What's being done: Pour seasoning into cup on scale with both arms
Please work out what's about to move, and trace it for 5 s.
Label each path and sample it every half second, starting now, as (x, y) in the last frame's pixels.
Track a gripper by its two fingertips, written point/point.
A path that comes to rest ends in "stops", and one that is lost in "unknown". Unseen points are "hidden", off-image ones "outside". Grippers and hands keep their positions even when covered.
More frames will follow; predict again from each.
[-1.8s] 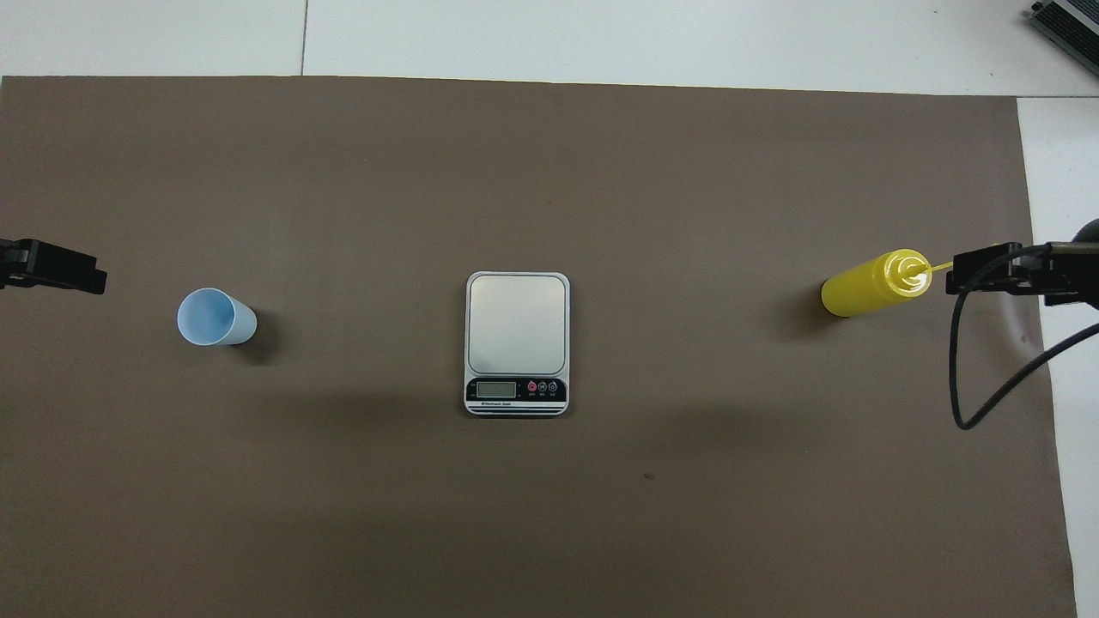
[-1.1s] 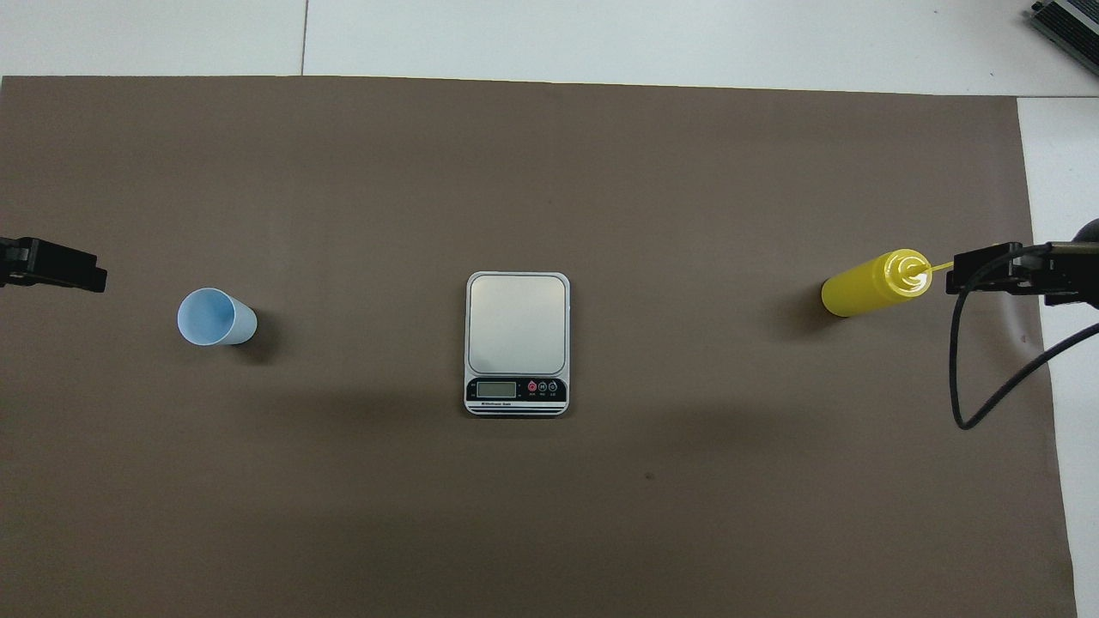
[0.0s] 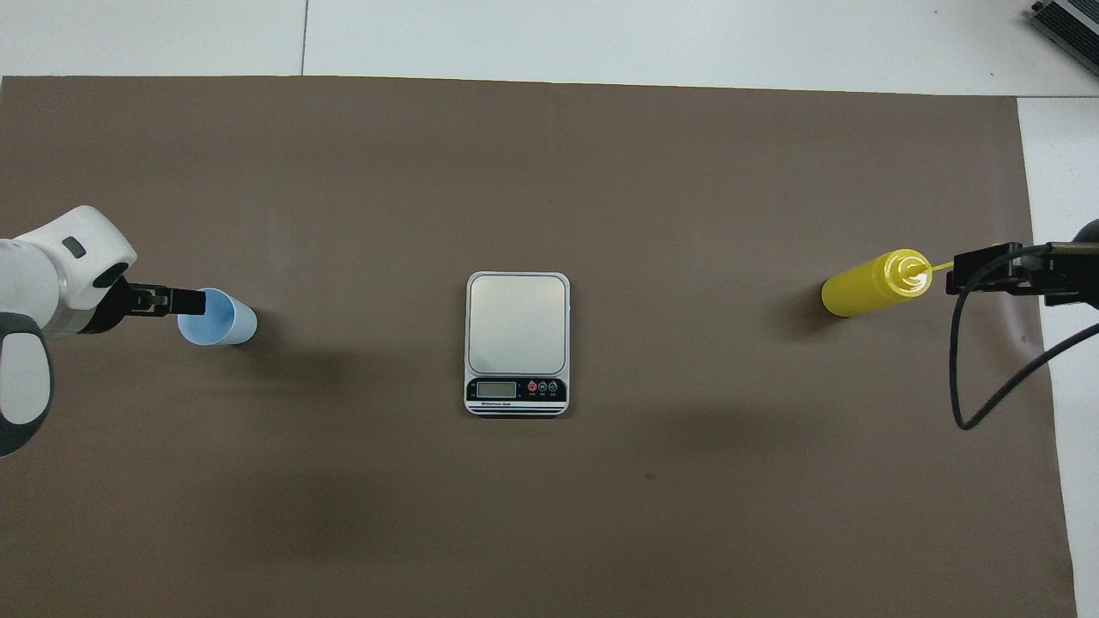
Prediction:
light blue cup: (216, 318) (216, 318) (216, 318) (216, 318) (212, 327) (204, 316) (221, 285) (324, 281) (418, 281) (463, 295) (488, 297)
left gripper: (204, 306)/(201, 299) (199, 313)/(197, 306) (210, 328)/(210, 318) (216, 336)/(216, 325) (207, 335)/(207, 326) (195, 319)/(195, 310) (212, 281)/(210, 273) (324, 278)/(321, 268) (426, 278)/(421, 267) (481, 292)/(475, 282) (510, 292)/(503, 283)
right gripper: (946, 283)/(955, 263) (946, 283)/(955, 263) (946, 283)/(955, 263) (946, 283)/(955, 263) (946, 283)/(955, 263) (946, 283)/(955, 263) (946, 283)/(955, 263) (959, 283)/(967, 265) (970, 284)/(979, 267) stops

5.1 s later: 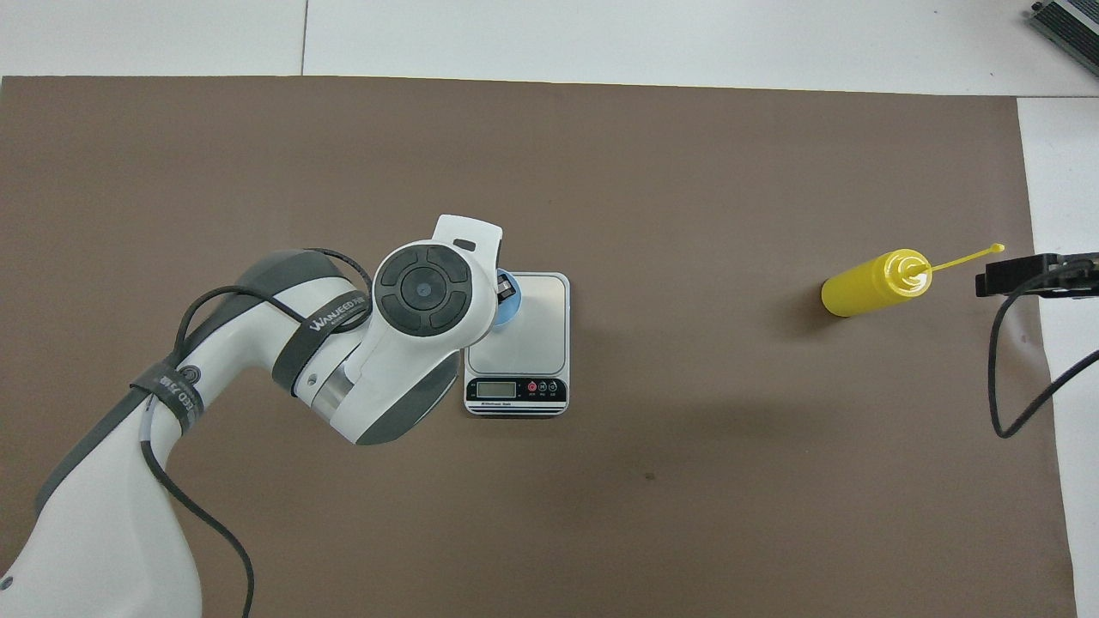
light blue cup: (491, 297) (509, 296) (513, 300) stops
left gripper: (513, 292)/(507, 283) (529, 289)/(521, 280) (536, 294)/(527, 285) (534, 296)/(525, 285) (536, 282)/(522, 268) (524, 249)/(512, 234) (439, 243)/(433, 220) (280, 243)/(276, 193) (141, 277)/(133, 242) (160, 297)/(155, 270) (168, 290)/(162, 269)

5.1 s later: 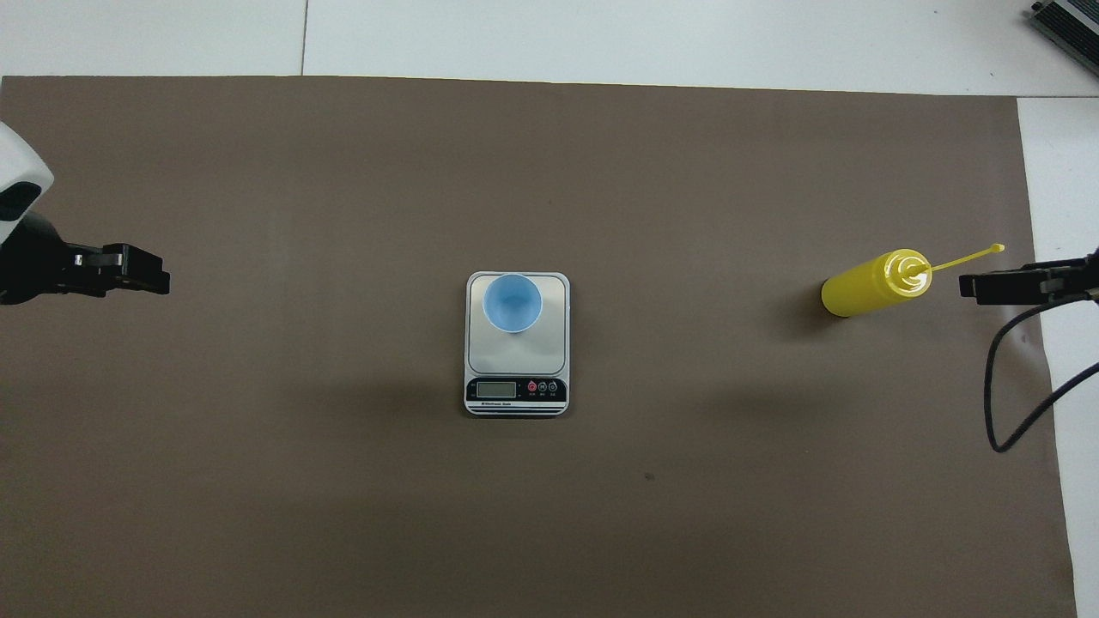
right gripper: (960, 287)/(982, 276) (960, 312)/(1022, 289) (952, 326)/(1007, 287) (943, 333)/(989, 288) (910, 332)/(948, 285) (889, 333)/(930, 287) (874, 322)/(921, 275) (858, 312)/(899, 264) (844, 304)/(878, 256) (842, 299)/(873, 257) (842, 289)/(868, 258)

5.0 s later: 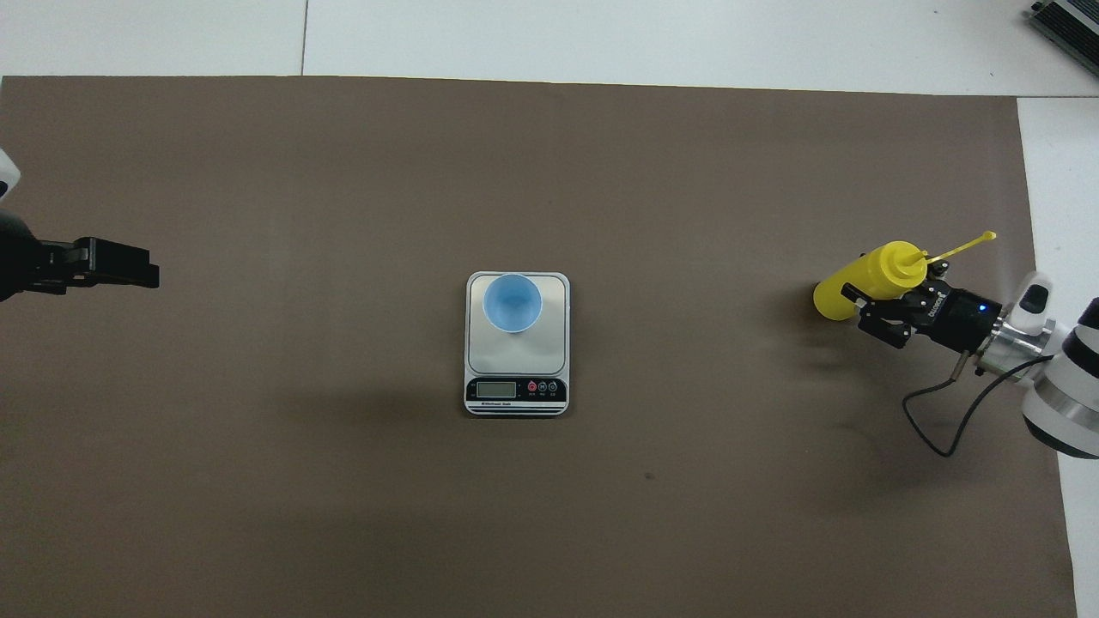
yellow squeeze bottle: (869, 282) (855, 246) (825, 235) (750, 237) (727, 237) (701, 244) (684, 252) (641, 278) (632, 288) (629, 291) (634, 262)
right gripper: (843, 290)/(869, 259) (825, 258)/(852, 224) (791, 249)/(819, 213) (715, 249)/(749, 211) (694, 250)/(731, 212) (669, 261)/(707, 218) (655, 271)/(690, 226) (622, 301)/(642, 252) (615, 313)/(636, 252) (615, 311)/(634, 252) (618, 288)/(625, 232)

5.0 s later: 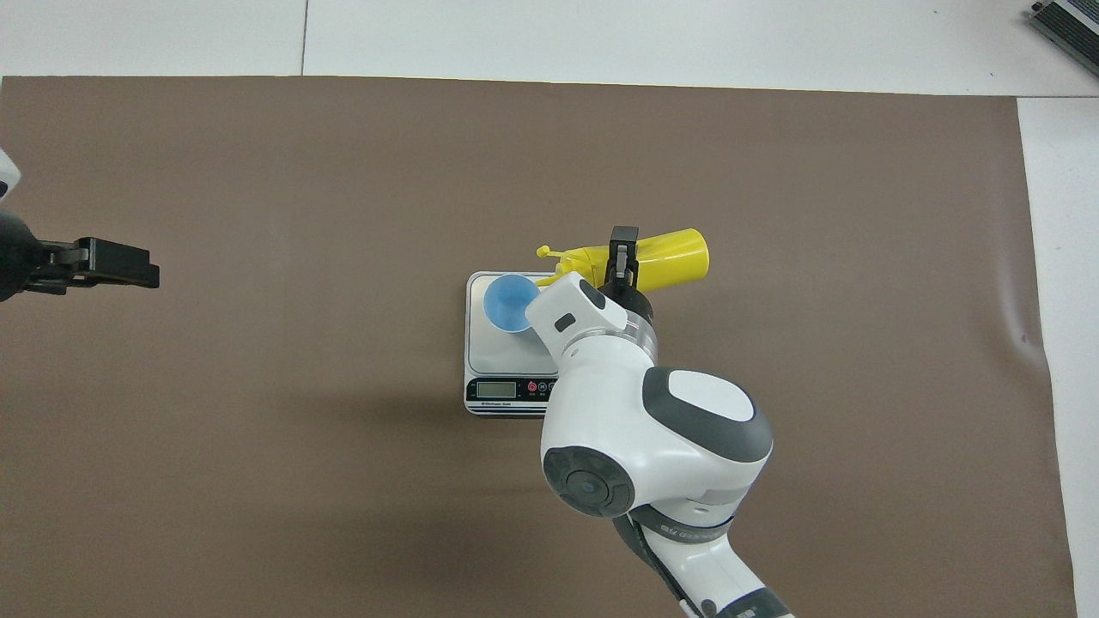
yellow squeeze bottle: (634, 263) (638, 257) (613, 271) (614, 270) (615, 268) (618, 265) (643, 241) (653, 223) (691, 210) (715, 197) (722, 186)
right gripper: (618, 288)/(625, 232) (619, 284)/(624, 229) (592, 297)/(589, 252) (594, 296)/(590, 251) (594, 294)/(591, 250) (598, 291)/(597, 245) (636, 262)/(654, 209) (651, 241)/(675, 192) (671, 231)/(714, 187) (686, 218)/(730, 179) (691, 205)/(730, 170)

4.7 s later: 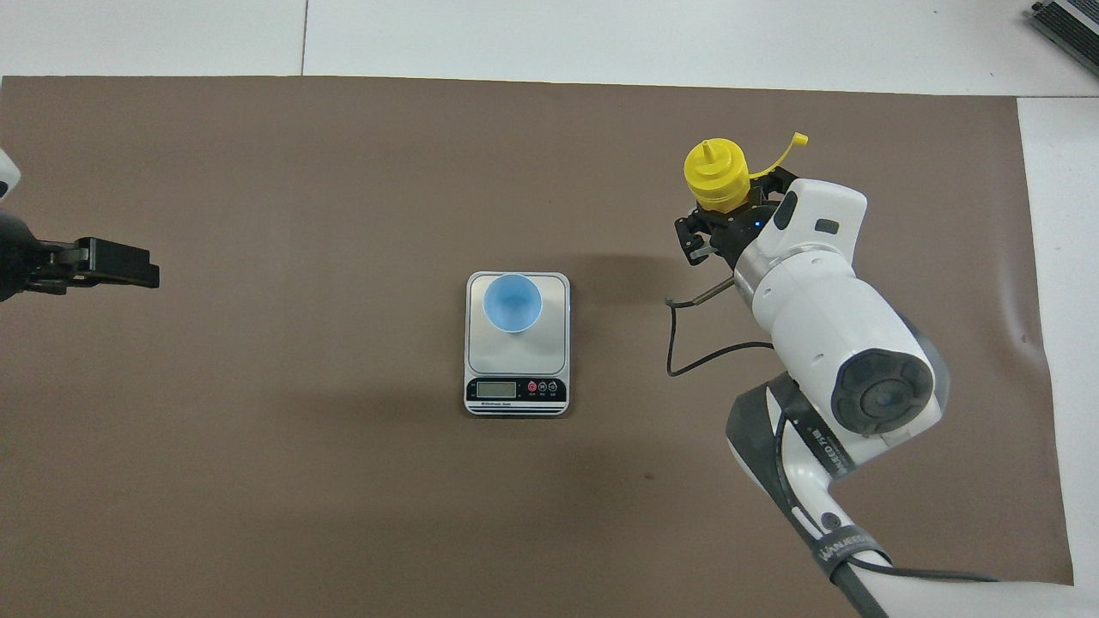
yellow squeeze bottle: (721, 191) (723, 181) (761, 174) (774, 175) (822, 200) (868, 230) (883, 249) (882, 260) stops
right gripper: (690, 211)/(730, 173) (692, 199)/(730, 166) (730, 190)/(766, 156) (744, 187)/(781, 154) (792, 211)/(825, 179) (840, 239)/(867, 206) (857, 257)/(882, 224) (856, 267)/(882, 235) (851, 273)/(881, 238) (850, 278)/(888, 233) (866, 292)/(920, 239)

